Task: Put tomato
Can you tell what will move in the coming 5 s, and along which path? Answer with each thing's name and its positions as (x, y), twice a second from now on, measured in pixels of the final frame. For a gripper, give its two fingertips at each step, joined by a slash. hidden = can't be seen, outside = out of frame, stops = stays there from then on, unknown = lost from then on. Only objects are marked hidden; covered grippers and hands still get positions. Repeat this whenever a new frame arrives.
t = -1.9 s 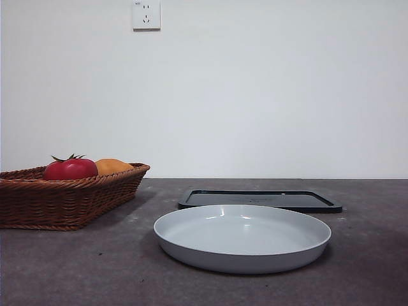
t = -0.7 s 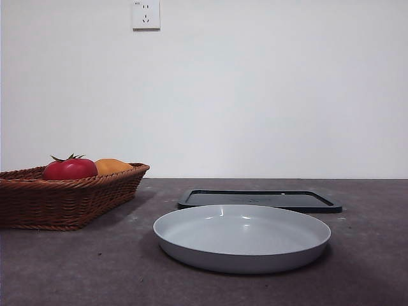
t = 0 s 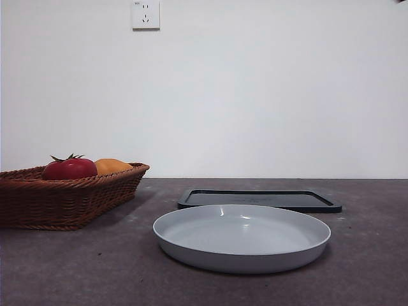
red tomato: (70, 180) (70, 180) (70, 180) (70, 180) (70, 180) (70, 180) (65, 166) (124, 106) (218, 148) (239, 203) (236, 211)
left gripper: outside (75, 11)/(121, 0) (53, 42)/(99, 2) (41, 82)/(94, 59) (47, 135)/(100, 126) (46, 174)/(100, 168) (41, 168)/(96, 170) (96, 109)/(160, 112) (186, 151)/(260, 158) (207, 198)/(280, 217) (203, 203)/(284, 227)
right gripper: (351, 0)/(399, 1) (297, 0)/(347, 23) (320, 0)/(374, 47) (320, 0)/(374, 47) (320, 0)/(374, 47) (320, 0)/(374, 47) (320, 0)/(374, 47) (321, 2)/(378, 48) stops

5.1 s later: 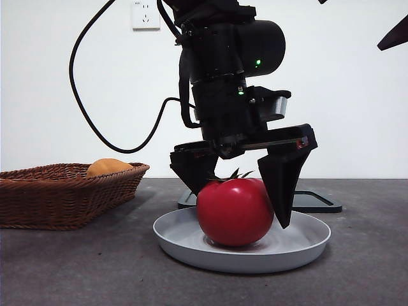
red tomato: (235, 212) (237, 211) (240, 211) (240, 212) (239, 211) (237, 210) (239, 212) (225, 154) (238, 135) (246, 174) (244, 180)
left gripper: (203, 203)/(285, 228) (193, 158)/(255, 154) (69, 73)/(125, 58) (41, 42)/(91, 7) (36, 24)/(84, 0) stops
right gripper: (321, 2)/(379, 48) (321, 2)/(379, 48) (321, 2)/(379, 48) (321, 2)/(379, 48) (271, 32)/(328, 79) (215, 154)/(276, 169) (204, 215)/(271, 211) (194, 161)/(253, 160) (215, 140)/(260, 143) (226, 178)/(264, 179) (224, 159)/(266, 161)

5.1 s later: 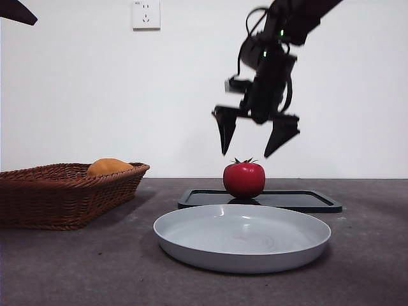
right gripper: (224, 155)/(266, 157) (255, 83)/(303, 87) (323, 56)/(379, 65) (353, 33)/(404, 56) outside outside outside outside outside outside outside

